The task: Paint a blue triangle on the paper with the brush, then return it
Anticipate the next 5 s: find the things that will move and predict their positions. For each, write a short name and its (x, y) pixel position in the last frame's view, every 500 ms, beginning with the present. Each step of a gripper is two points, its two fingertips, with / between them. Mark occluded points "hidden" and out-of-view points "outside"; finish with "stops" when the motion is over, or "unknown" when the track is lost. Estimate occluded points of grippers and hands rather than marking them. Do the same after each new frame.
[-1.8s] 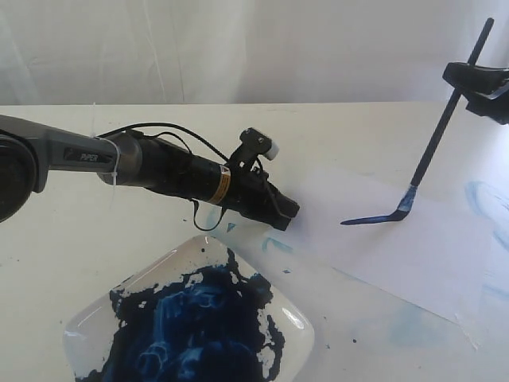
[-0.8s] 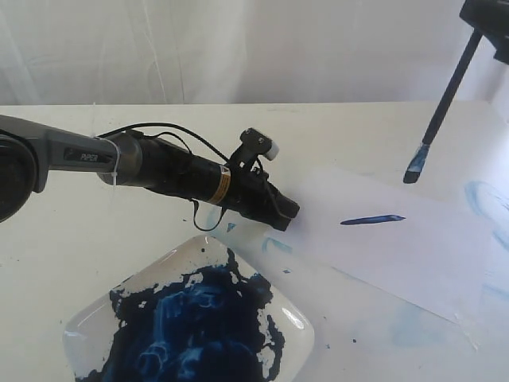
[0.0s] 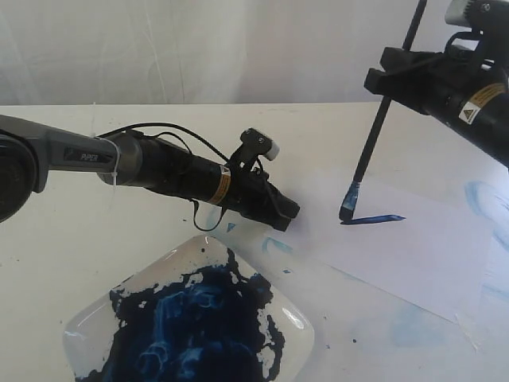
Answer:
black paintbrush: (385, 108) (386, 118) (383, 124) (387, 131) (396, 131) (409, 135) (430, 124) (449, 108) (444, 93) (431, 108) (433, 113)
robot's right gripper: (383, 53)/(391, 53) (387, 64)/(395, 64) (384, 72)/(391, 73) (387, 82)/(395, 82) (394, 83)/(402, 84) (406, 88)/(414, 88) (432, 91)/(440, 90) (444, 56)/(453, 55) (440, 43)/(449, 42) (430, 59)/(438, 59) (431, 63)/(439, 62)

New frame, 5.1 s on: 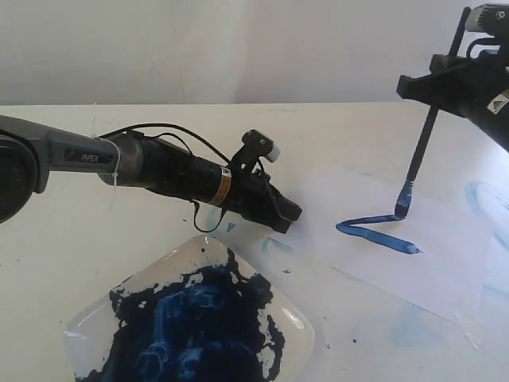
black paintbrush: (433, 113) (433, 118) (436, 126) (441, 131) (446, 129) (450, 124) (450, 121) (445, 121) (445, 129) (456, 137) (463, 143)
robot's right gripper: (433, 62)/(442, 62) (432, 68)/(441, 68) (435, 80)/(443, 80) (439, 87)/(448, 87) (445, 88)/(453, 89) (450, 89)/(459, 89) (454, 61)/(463, 61) (443, 71)/(452, 72) (443, 91)/(451, 91) (450, 107)/(459, 108) (460, 109)/(469, 109)

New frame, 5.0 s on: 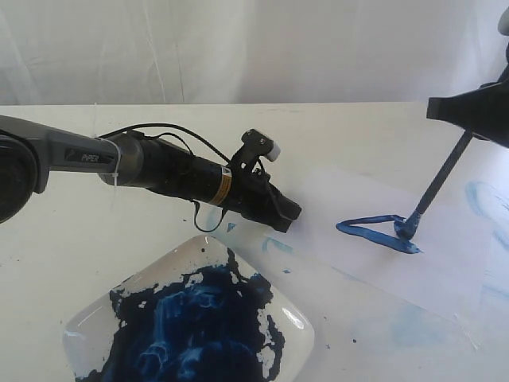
black paintbrush: (463, 143) (465, 127) (473, 97) (464, 104) (456, 104) (448, 90) (423, 103) (313, 111) (246, 175) (218, 239) (216, 283)
robot's left gripper: (322, 210)/(324, 211) (322, 210)/(324, 211) (322, 210)/(324, 211) (322, 210)/(324, 211) (322, 210)/(324, 211) (305, 141)/(307, 142) outside outside outside outside outside
robot's right gripper: (460, 109)/(469, 109) (469, 103)/(478, 103) (477, 52)/(486, 52) (437, 46)/(445, 45) (434, 78)/(441, 77) (446, 36)/(453, 35) (425, 33)/(432, 34) (350, 10)/(354, 18) (284, 87)/(289, 93) (253, 161)/(258, 166) (252, 214)/(257, 220)

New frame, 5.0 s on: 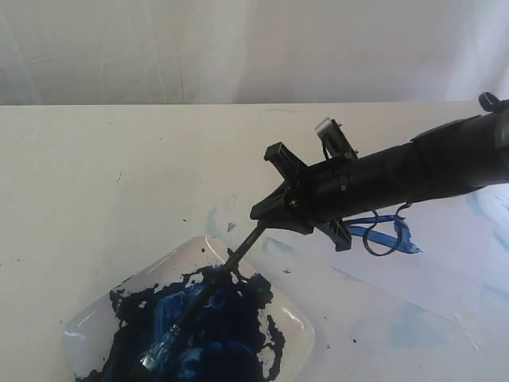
black paintbrush: (216, 283) (221, 286) (227, 287) (231, 289) (234, 291) stops
robot's right gripper: (252, 214)/(257, 220) (261, 229)/(265, 234) (268, 229)/(272, 235) (272, 228)/(276, 233) (267, 235)/(279, 251) (291, 198)/(318, 219) (404, 101)/(404, 101) (473, 66)/(473, 66) stops

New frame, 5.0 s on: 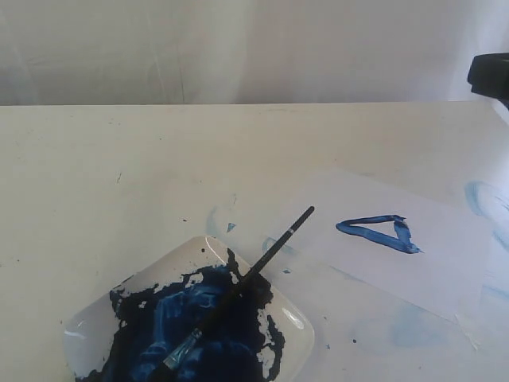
robot's right gripper: (473, 68)/(473, 68) (473, 68)/(473, 68) (472, 68)/(472, 68) (472, 68)/(472, 68) (472, 68)/(472, 68) (472, 68)/(472, 68) outside outside outside outside outside

